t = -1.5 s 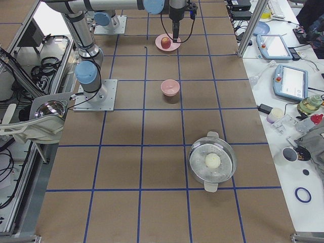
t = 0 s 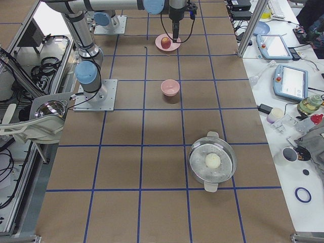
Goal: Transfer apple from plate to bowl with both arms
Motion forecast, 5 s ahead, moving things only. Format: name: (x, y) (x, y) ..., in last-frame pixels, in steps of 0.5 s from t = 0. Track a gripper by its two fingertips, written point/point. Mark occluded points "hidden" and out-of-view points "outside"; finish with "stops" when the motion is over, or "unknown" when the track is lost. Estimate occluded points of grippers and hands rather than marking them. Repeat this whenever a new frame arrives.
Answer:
robot's left gripper: outside outside outside outside (170, 1)/(172, 8) (168, 22)/(171, 29) (166, 33)/(169, 40) (166, 38)/(169, 45) (165, 39)/(168, 47) stops
robot's right gripper: (175, 32)/(175, 42) (175, 32)/(175, 42) (175, 32)/(175, 42) (175, 32)/(175, 42) (175, 32)/(175, 42) (174, 34)/(174, 44) (173, 49)/(173, 59) (172, 69)/(173, 78) (169, 78)/(170, 83) (169, 82)/(169, 83) (170, 80)/(170, 80)

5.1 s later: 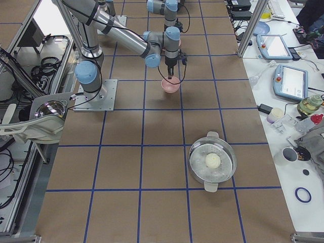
red apple: hidden hidden hidden hidden hidden (167, 35) (166, 45) (165, 54) (165, 59) (165, 62) (166, 63)
pink bowl: (171, 85) (169, 76) (167, 68) (166, 64) stops
robot's left gripper: (165, 40)/(168, 47) (167, 40)/(168, 46) (168, 36)/(170, 42) (170, 30)/(171, 35) (170, 29)/(171, 34) (169, 33)/(172, 38) (166, 41)/(170, 45) (166, 52)/(171, 56) (165, 57)/(170, 61) (165, 56)/(170, 61) (168, 48)/(173, 53)
robot's right gripper: (170, 79)/(170, 79) (169, 66)/(169, 66) (166, 59)/(166, 60) (166, 58)/(166, 59) (172, 48)/(172, 55) (177, 37)/(175, 46) (178, 34)/(177, 44) stops

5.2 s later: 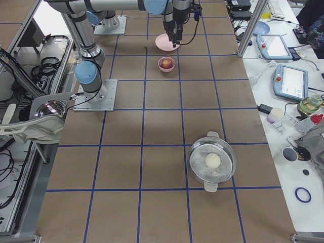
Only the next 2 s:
robot's left gripper: (170, 40)/(174, 45) (171, 7)/(174, 14) outside stops

